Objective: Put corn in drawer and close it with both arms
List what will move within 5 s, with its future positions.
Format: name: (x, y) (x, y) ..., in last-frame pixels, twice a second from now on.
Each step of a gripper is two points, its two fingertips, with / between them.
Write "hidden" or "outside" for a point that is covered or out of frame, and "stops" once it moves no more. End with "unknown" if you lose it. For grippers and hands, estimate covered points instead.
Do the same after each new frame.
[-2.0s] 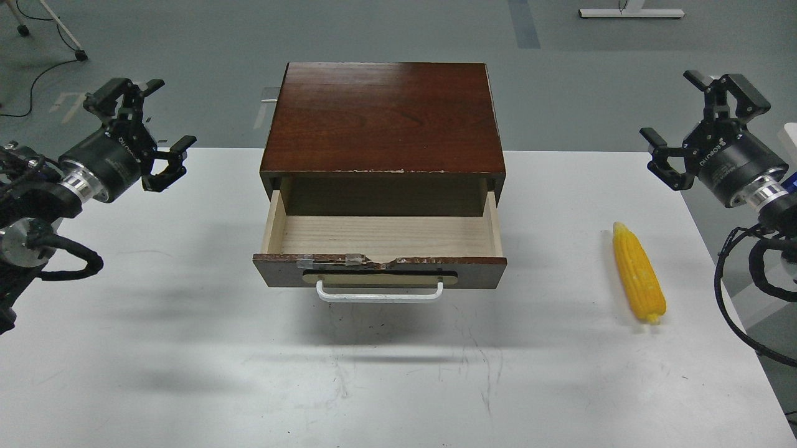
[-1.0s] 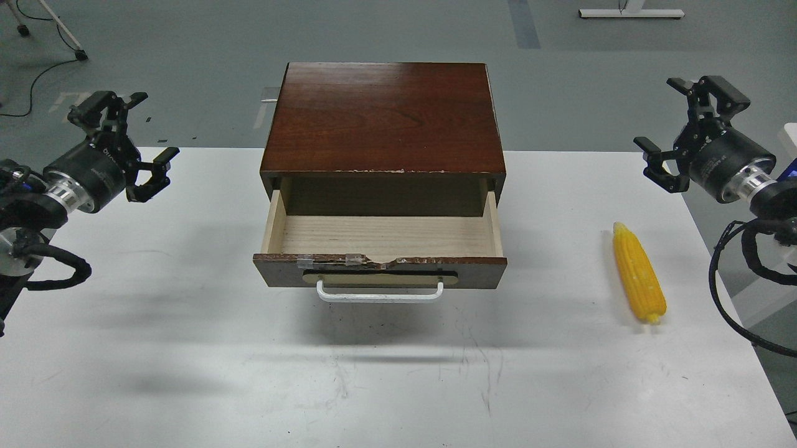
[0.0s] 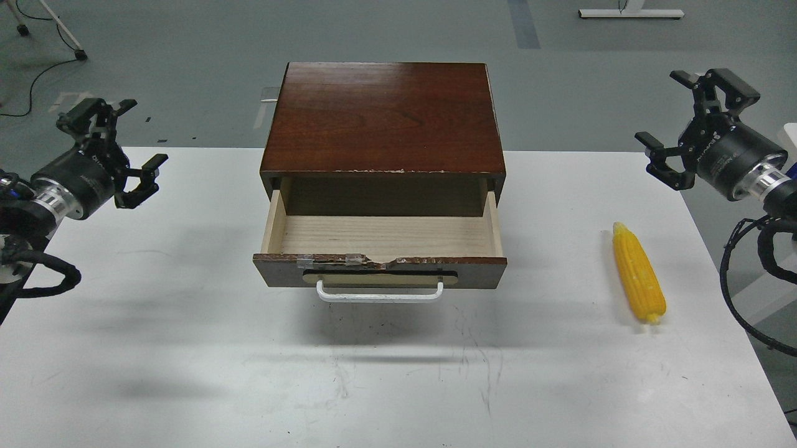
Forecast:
yellow corn cob: (639, 273) (639, 273) (639, 273) (639, 273) (639, 273) (636, 256) (514, 44) (325, 164) (342, 208) (347, 214) (348, 215)
robot's left gripper: (123, 98)/(156, 148) (105, 92)/(139, 143) (111, 92)/(146, 142) (111, 92)/(146, 142) (107, 93)/(142, 142) (101, 99)/(136, 149) (97, 98)/(133, 148) (79, 101)/(115, 151) (76, 103)/(112, 153) (75, 103)/(111, 153) (86, 66)/(112, 115)
robot's right gripper: (676, 74)/(641, 131) (721, 32)/(708, 87) (731, 163)/(768, 184) (673, 258)/(718, 255) (617, 273)/(652, 269) (629, 253)/(629, 253) (466, 75)/(466, 75) (343, 212)/(346, 148) (349, 209)/(354, 145) outside (700, 60)/(667, 117)

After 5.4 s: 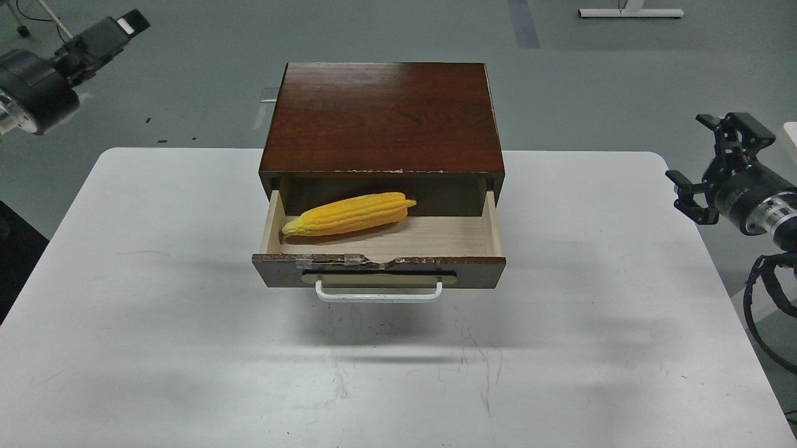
yellow corn cob: (349, 215) (349, 215) (349, 215) (349, 215) (348, 213) (349, 206) (353, 206) (356, 192) hidden hidden hidden
wooden drawer with white handle: (380, 240) (380, 240) (380, 240) (380, 240) (378, 237) (379, 225) (380, 211) (381, 190) (382, 181) stops
robot's left gripper: (152, 21)/(152, 21) (301, 198)/(301, 198) (329, 351)/(329, 351) (360, 321)/(360, 321) (374, 313)/(374, 313) (375, 285)/(375, 285) (403, 273)/(403, 273) (404, 235)/(404, 235) (409, 213)/(409, 213) (412, 213)/(392, 227) (313, 42)/(317, 85)
robot's right gripper: (703, 121)/(672, 171) (701, 142)/(674, 191) (694, 133)/(669, 182) (655, 75)/(622, 125) (661, 79)/(629, 127) (663, 84)/(632, 132) stops

